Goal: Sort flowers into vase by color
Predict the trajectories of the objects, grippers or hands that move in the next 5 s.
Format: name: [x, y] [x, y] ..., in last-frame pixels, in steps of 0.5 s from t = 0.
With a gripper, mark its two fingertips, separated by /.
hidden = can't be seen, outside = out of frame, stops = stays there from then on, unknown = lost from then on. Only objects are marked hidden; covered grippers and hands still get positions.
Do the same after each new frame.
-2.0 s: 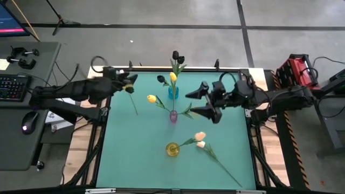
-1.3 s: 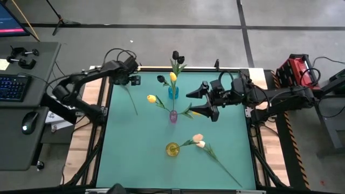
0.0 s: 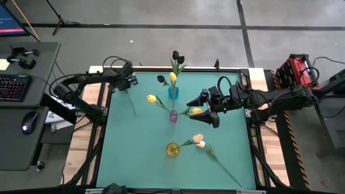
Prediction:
pink tulip: [127, 91] [130, 77] [132, 80] [144, 104] [162, 116] [171, 121] [174, 125] [174, 128] [173, 135] stops
robot's left gripper: [126, 88]/[126, 88] [131, 74]/[131, 74] [134, 72]/[134, 72] [147, 114]/[147, 114] [168, 120]/[168, 120] [174, 125]/[174, 125] [176, 124]/[176, 124] [176, 129]/[176, 130] [173, 125]/[172, 134] [155, 109]/[153, 119] [149, 91]/[147, 100]
robot's right gripper: [190, 117]/[187, 106] [191, 121]/[188, 109] [189, 112]/[187, 101] [189, 110]/[187, 99] [189, 110]/[187, 100] [189, 110]/[187, 100] [189, 110]/[187, 100] [189, 110]/[187, 100] [189, 109]/[187, 99] [190, 107]/[187, 97] [208, 137]/[208, 130]

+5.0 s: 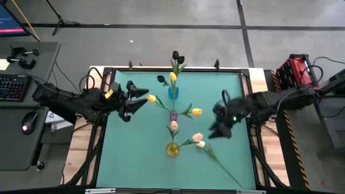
pink tulip: [215, 158] [215, 158] [215, 158] [216, 151] [217, 122] [203, 104] [180, 118] [173, 128] [172, 131] [176, 135] [178, 136]
yellow tulip: [159, 103] [159, 103] [159, 103] [159, 103] [159, 103] [159, 103] [159, 104] [158, 104] [157, 109] [159, 118] [165, 126]
yellow tulip: [189, 113] [189, 113] [189, 113] [189, 113] [189, 113] [189, 113] [187, 114] [182, 118] [181, 118] [183, 117] [185, 118]
robot's left gripper: [149, 91]/[147, 100] [149, 87]/[148, 94] [148, 85]/[147, 93] [146, 81]/[146, 88] [143, 78]/[144, 85] [143, 78]/[144, 85] [143, 78]/[144, 85] [143, 78]/[144, 85] [143, 78]/[144, 85] [143, 78]/[144, 85] [133, 72]/[134, 79]
robot's right gripper: [208, 137]/[208, 130] [218, 156]/[225, 146] [213, 159]/[219, 150] [219, 152]/[219, 151] [214, 120]/[214, 120] [202, 105]/[202, 105] [177, 120]/[177, 120] [171, 127]/[171, 127] [171, 130]/[171, 130] [174, 133]/[175, 125] [188, 119]/[188, 105]

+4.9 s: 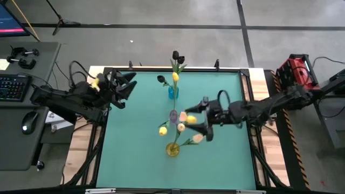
robot's left gripper: [137, 74]/[137, 81] [131, 74]/[133, 82] [129, 93]/[129, 93] [130, 96]/[130, 96] [131, 97]/[131, 97] [132, 97]/[132, 97] [132, 97]/[132, 97] [127, 96]/[127, 96] stops
robot's right gripper: [185, 125]/[184, 112] [201, 94]/[203, 84] [205, 79]/[205, 79] [219, 89]/[219, 89] [212, 106]/[212, 106] [213, 106]/[213, 106] [210, 112]/[210, 112] [213, 113]/[213, 113] stops

